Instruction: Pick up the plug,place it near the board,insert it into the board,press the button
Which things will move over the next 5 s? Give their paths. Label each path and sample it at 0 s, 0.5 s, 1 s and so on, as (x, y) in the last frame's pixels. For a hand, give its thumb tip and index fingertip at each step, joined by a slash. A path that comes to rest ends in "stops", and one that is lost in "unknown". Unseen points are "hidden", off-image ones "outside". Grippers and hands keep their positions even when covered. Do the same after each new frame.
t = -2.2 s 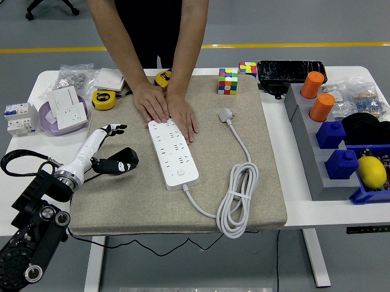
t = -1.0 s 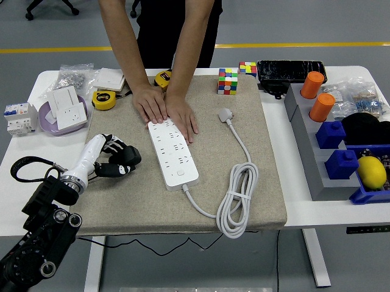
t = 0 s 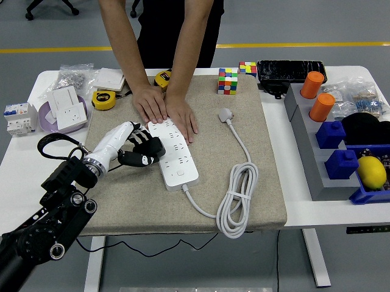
white and black robot hand: (159, 159)/(152, 139) (160, 160)/(153, 139) (158, 158)/(152, 137) (159, 160)/(153, 139) (163, 159)/(155, 137) (166, 146)/(154, 123) (155, 127)/(144, 112) (156, 138)/(148, 129) (169, 149)/(160, 140) (181, 154)/(171, 142) (191, 160)/(177, 142)

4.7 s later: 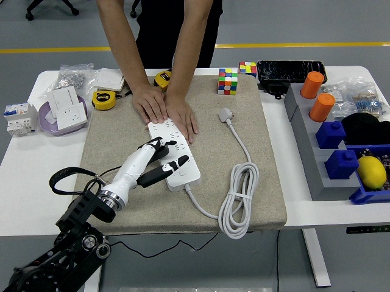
white and black robot hand: (188, 157)/(177, 142) (193, 162)/(177, 141) (179, 160)/(161, 139) (187, 162)/(169, 140) (192, 167)/(174, 145) (194, 167)/(176, 145) (200, 164)/(184, 133) (171, 177)/(175, 158) (171, 185)/(183, 167) (173, 190)/(185, 170) (170, 193)/(182, 172)

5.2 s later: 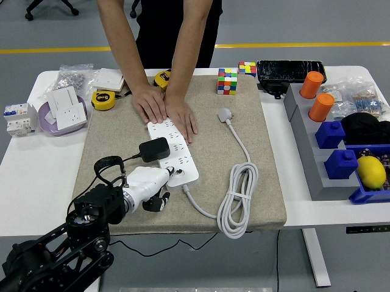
white and black robot hand: (168, 193)/(182, 172) (166, 195)/(181, 172) (166, 185)/(179, 165) (181, 150)/(188, 127) (194, 172)/(183, 129) (181, 193)/(184, 157) (175, 192)/(186, 173) (177, 187)/(187, 169) (172, 189)/(182, 172) (171, 188)/(183, 172) (172, 166)/(181, 149)

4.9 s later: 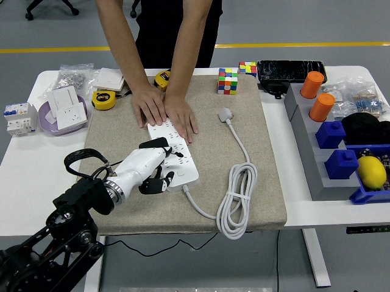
white and black robot hand: (172, 173)/(183, 156) (136, 127)/(144, 113) (48, 90)/(61, 84) (24, 86)/(40, 83) (25, 87)/(40, 86) (31, 89)/(44, 87) (48, 94)/(53, 91) (140, 140)/(119, 109) (157, 165)/(149, 124) (168, 164)/(161, 129) (169, 160)/(163, 134)
human hand on the left: (160, 111)/(165, 121) (162, 116)/(167, 129) (166, 133)/(172, 154) (164, 138)/(171, 154) (163, 137)/(171, 152) (165, 136)/(174, 154) (151, 108)/(156, 119) (161, 109)/(166, 120) stops
human hand on the right: (144, 126)/(184, 138) (146, 126)/(185, 140) (150, 125)/(185, 145) (150, 125)/(183, 151) (150, 125)/(183, 152) (150, 125)/(183, 152) (151, 120)/(193, 141) (145, 128)/(187, 142) stops

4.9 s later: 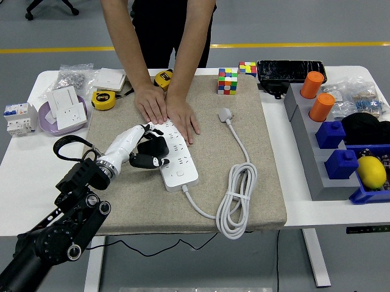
black power adapter plug: (153, 149) (153, 149) (148, 140) (112, 122) (94, 137) (103, 149) (107, 154) (107, 154) (107, 155) (110, 160) (112, 163)
white and black robot hand: (169, 161)/(163, 134) (167, 157)/(159, 136) (162, 149)/(154, 128) (127, 130)/(118, 110) (110, 142)/(99, 122) (122, 143)/(106, 120) (89, 109)/(84, 93) (26, 95)/(47, 82) (0, 123)/(23, 88) (0, 137)/(17, 92) (0, 134)/(19, 92)
human hand on the left: (161, 109)/(166, 120) (161, 109)/(166, 120) (161, 109)/(166, 120) (161, 109)/(166, 120) (161, 109)/(166, 120) (161, 109)/(166, 120) (161, 109)/(166, 120) (155, 68)/(159, 78) (137, 20)/(137, 28) outside outside
human hand on the right: (145, 128)/(187, 142) (145, 128)/(187, 142) (145, 128)/(187, 142) (144, 128)/(186, 142) (144, 128)/(186, 142) (144, 128)/(186, 142) (144, 127)/(186, 141) (145, 123)/(186, 137) (119, 136)/(145, 156) (107, 147)/(117, 176) (157, 78)/(163, 94)

